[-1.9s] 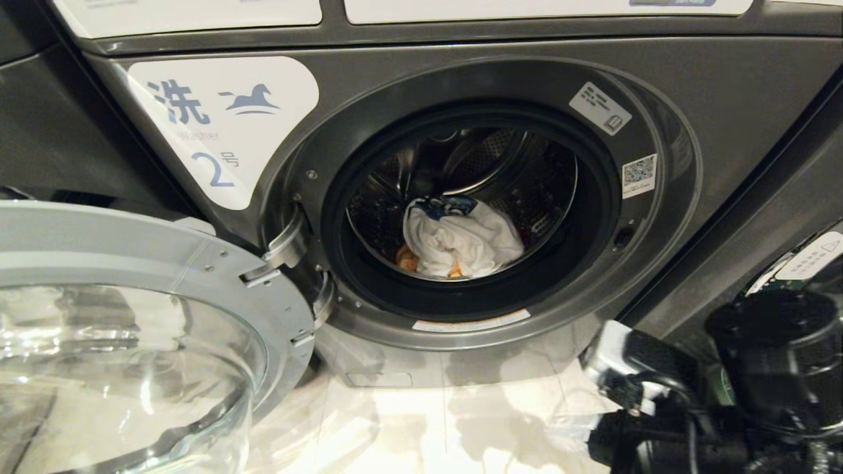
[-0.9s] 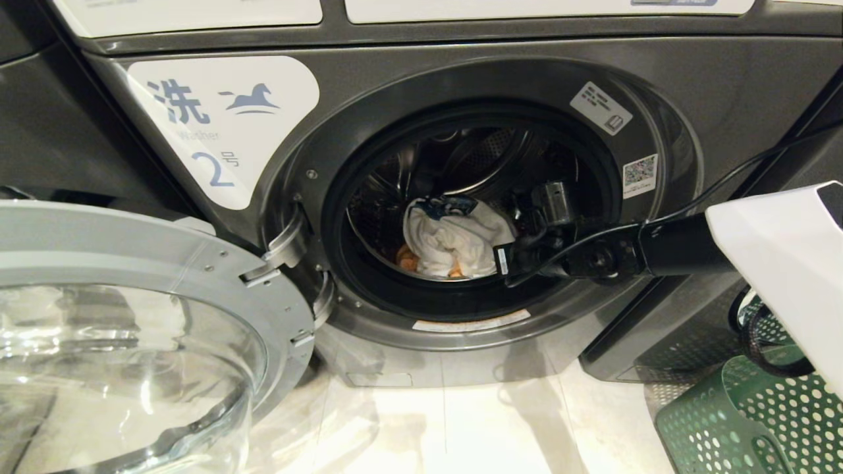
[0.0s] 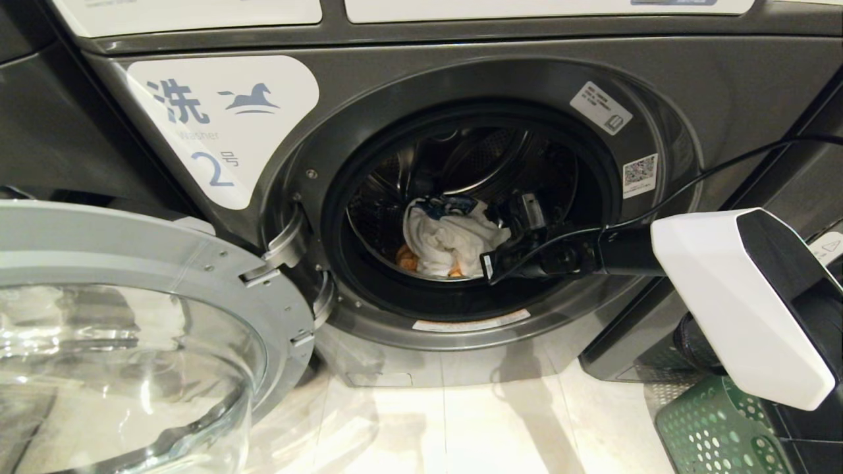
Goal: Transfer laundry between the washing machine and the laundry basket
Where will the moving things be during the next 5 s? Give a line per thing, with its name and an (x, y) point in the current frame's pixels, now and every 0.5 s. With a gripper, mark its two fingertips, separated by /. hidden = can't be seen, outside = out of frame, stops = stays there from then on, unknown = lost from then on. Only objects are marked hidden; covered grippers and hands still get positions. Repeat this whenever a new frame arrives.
white printed T-shirt: (460, 238) (460, 238) (460, 238) (460, 238) (460, 238) (459, 238) (457, 240) (468, 253) (563, 293) (708, 372) (790, 423)
black robot gripper: (473, 255)/(491, 219) (463, 249)/(483, 217) (455, 257)/(476, 223) (457, 266)/(475, 235) (461, 265)/(474, 244) (464, 257)/(473, 247) (458, 251)/(465, 245) (479, 276)/(486, 269) (581, 269)/(587, 261) outside outside

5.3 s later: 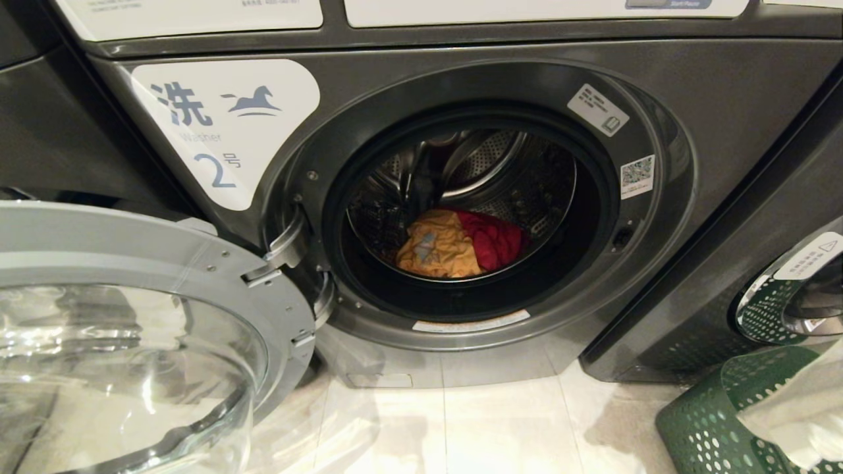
white printed T-shirt: (806, 411) (771, 339) (760, 363) (778, 327) (789, 360) (795, 361) (808, 424) (818, 459) (817, 467) hidden hidden

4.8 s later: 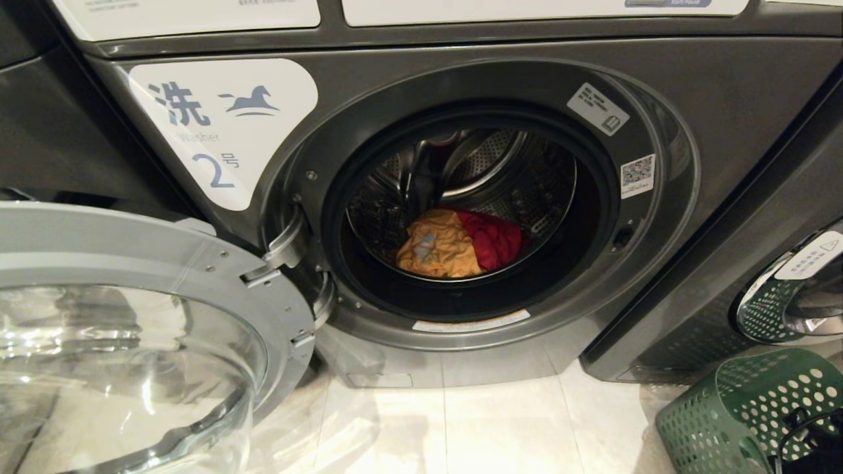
white printed T-shirt: hidden hidden hidden (744, 466) (744, 465) (750, 459) (760, 448) (755, 443) (738, 440) (728, 446) (726, 450)
green perforated laundry basket: (759, 425) (752, 430) (747, 433) stops
black robot gripper: (768, 470)/(784, 450) (750, 470)/(766, 452) (740, 469)/(756, 450) (729, 470)/(743, 451) (750, 469)/(762, 454) (797, 464)/(806, 453) (819, 448)/(826, 440) (802, 439)/(808, 429) (795, 442)/(814, 410) (781, 440)/(812, 399) (754, 418)/(800, 381)

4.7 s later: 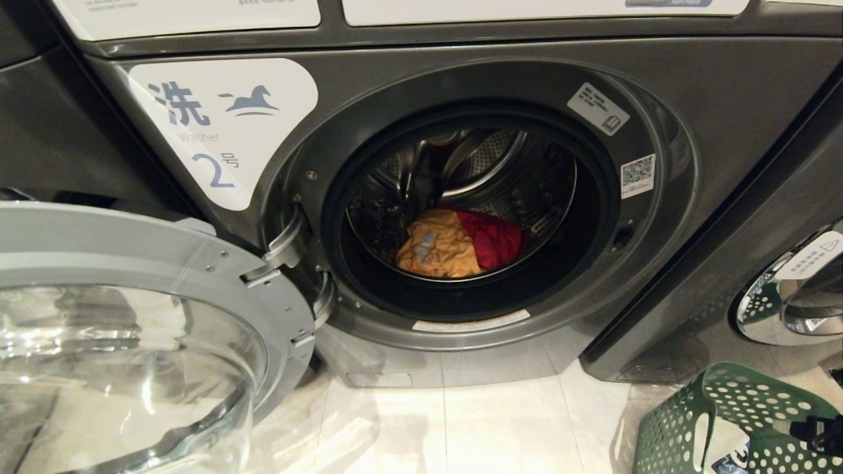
white printed T-shirt: (726, 450) (726, 450) (726, 450) (726, 450) (721, 449) (704, 445) (687, 444) (675, 440) (668, 435) stops
green perforated laundry basket: (743, 433) (743, 433) (743, 433) (743, 433) (739, 431) (726, 424) (710, 425) stops
black robot gripper: (776, 438)/(809, 396) (743, 408)/(795, 373) (715, 389)/(772, 357) (689, 382)/(740, 350) (674, 377)/(711, 347) (663, 375)/(689, 344) (644, 386)/(671, 352) (629, 391)/(661, 351) (637, 388)/(685, 348) (640, 384)/(700, 351) (635, 379)/(705, 361)

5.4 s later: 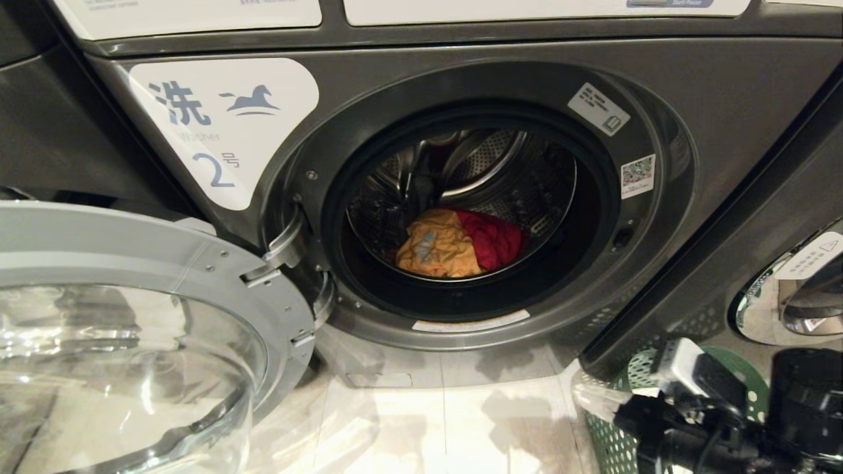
black robot gripper: (574, 387)/(634, 375) (486, 307)/(527, 279) (450, 269)/(474, 240) (454, 260)/(476, 225) (460, 266)/(483, 230) (453, 260)/(478, 221) (443, 257)/(470, 216) (451, 273)/(485, 215) (520, 349)/(576, 266) (639, 413)/(697, 366) outside

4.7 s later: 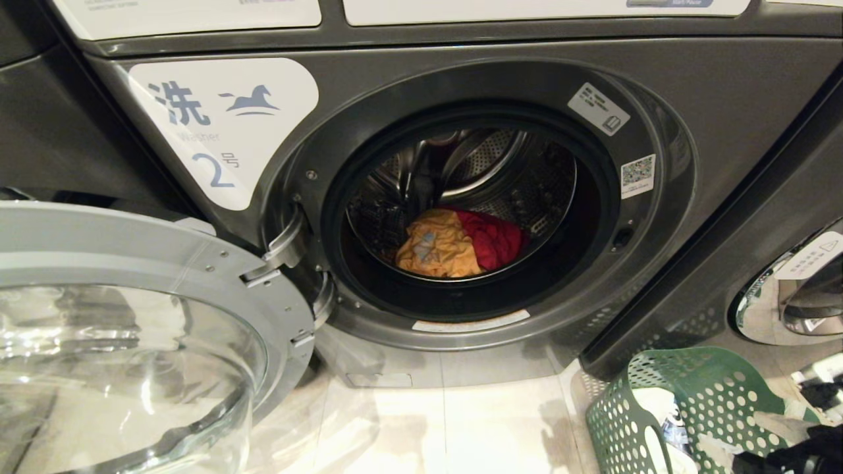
white printed T-shirt: (664, 433) (665, 434) (667, 435) (674, 438) (722, 459) (751, 470) stops
green perforated laundry basket: (705, 423) (706, 424) (707, 425) (713, 429) (749, 449) (769, 459) stops
black robot gripper: (698, 442)/(756, 416) outside outside outside outside outside (731, 388)/(759, 375) (583, 315)/(628, 259) (548, 282)/(577, 238) (553, 265)/(576, 229) (553, 257)/(574, 227)

